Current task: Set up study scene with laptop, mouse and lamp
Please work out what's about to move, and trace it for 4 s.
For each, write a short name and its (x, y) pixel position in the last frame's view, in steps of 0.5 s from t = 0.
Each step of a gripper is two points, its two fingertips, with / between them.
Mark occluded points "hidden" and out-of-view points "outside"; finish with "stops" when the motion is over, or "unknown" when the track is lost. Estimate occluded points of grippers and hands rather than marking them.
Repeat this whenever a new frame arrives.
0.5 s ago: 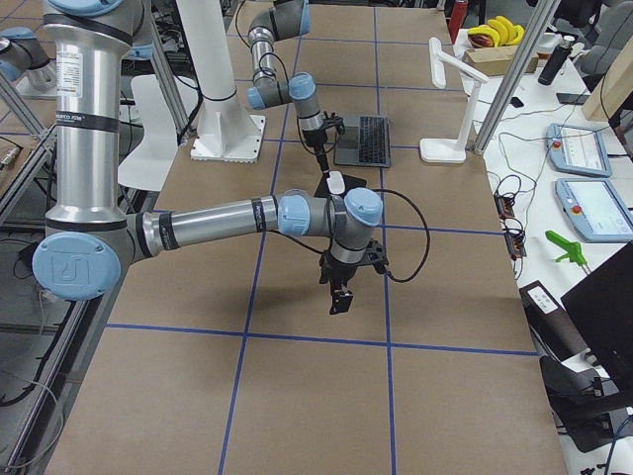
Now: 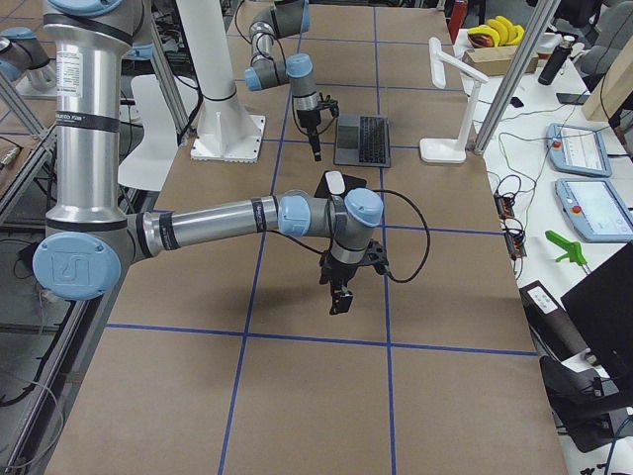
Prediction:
robot's left gripper: (316, 154)/(319, 164) (311, 119)/(311, 128) (316, 94)/(315, 103) (323, 79)/(322, 89) (332, 65)/(331, 75) (344, 44)/(342, 55) (353, 27)/(350, 38) (360, 14)/(355, 24) outside/(357, 9)
robot's right gripper: (323, 285)/(333, 313) (325, 284)/(335, 312) (329, 284)/(339, 312) (341, 276)/(349, 306) (345, 279)/(352, 311) (345, 282)/(351, 314) stops

